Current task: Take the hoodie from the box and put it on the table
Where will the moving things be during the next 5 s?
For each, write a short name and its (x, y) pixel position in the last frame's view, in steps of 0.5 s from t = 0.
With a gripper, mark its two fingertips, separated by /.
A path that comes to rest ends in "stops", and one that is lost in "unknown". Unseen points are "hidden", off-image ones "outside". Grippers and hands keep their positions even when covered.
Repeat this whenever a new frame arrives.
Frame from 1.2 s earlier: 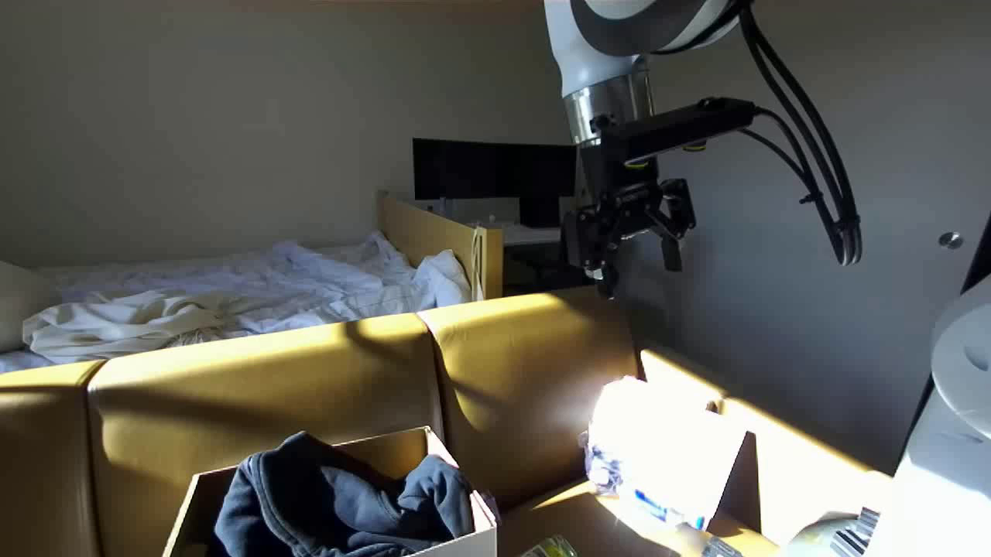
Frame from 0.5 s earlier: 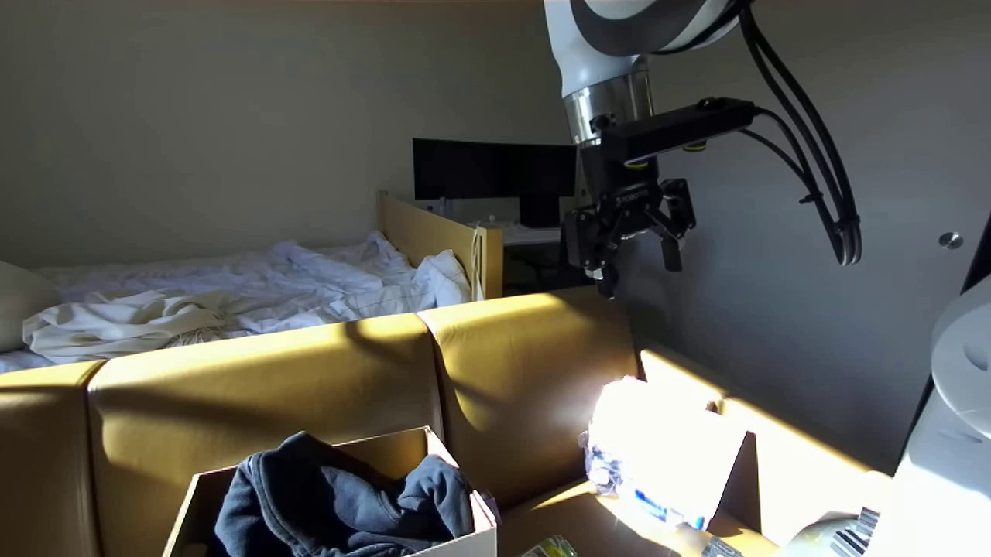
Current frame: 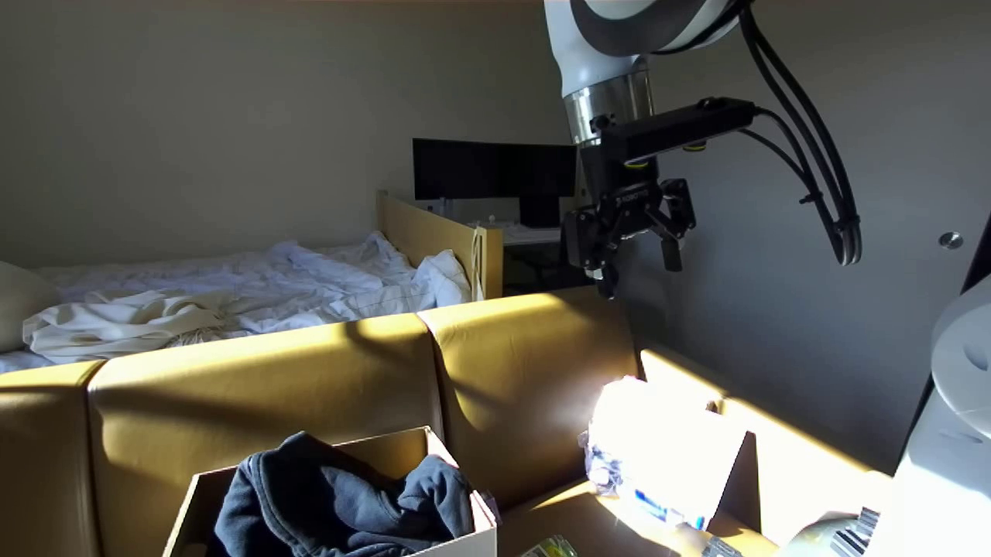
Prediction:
dark blue hoodie: (344, 504) (344, 504) (344, 504) (344, 504) (344, 504) (344, 504) (344, 508) (344, 511) (330, 500) (309, 482) (288, 464)
gripper: (672, 271)/(610, 295) (646, 265)/(590, 290) (485, 293)/(430, 311) (408, 398)/(337, 425) (379, 379)/(312, 405) (328, 415)/(266, 438) (309, 479)/(247, 505) (313, 512)/(271, 538) (298, 537)/(283, 545) (268, 465)/(260, 467) (251, 344)/(245, 345)

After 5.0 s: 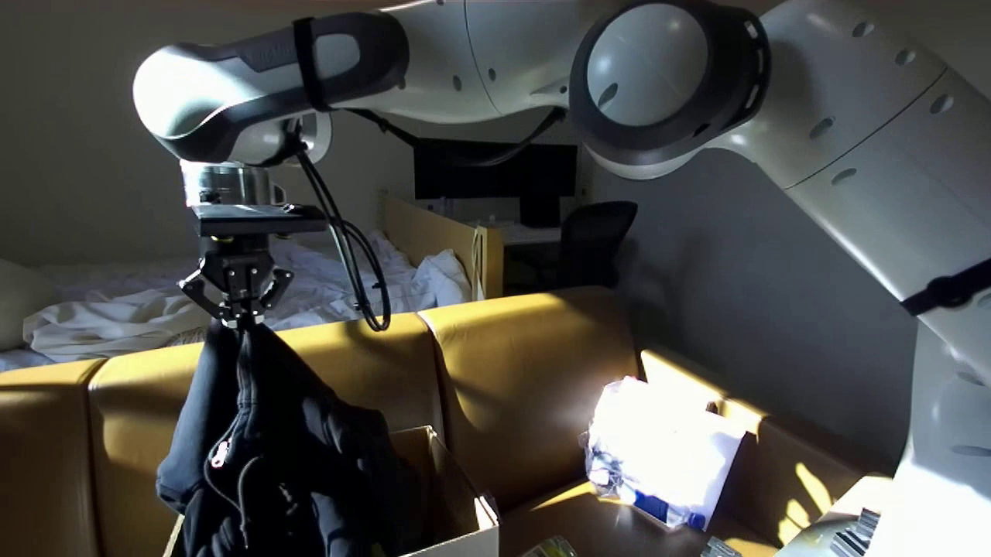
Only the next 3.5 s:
dark blue hoodie: (288, 464) (326, 385) (374, 310) (487, 272) (594, 290) (662, 355) (627, 455) (627, 455)
gripper: (251, 344)/(245, 345) (296, 221)/(290, 220) (386, 148)/(381, 147) (497, 114)/(492, 114) (622, 118)/(618, 118) (613, 148)/(599, 146) (492, 140)/(452, 129) (381, 249)/(308, 236)

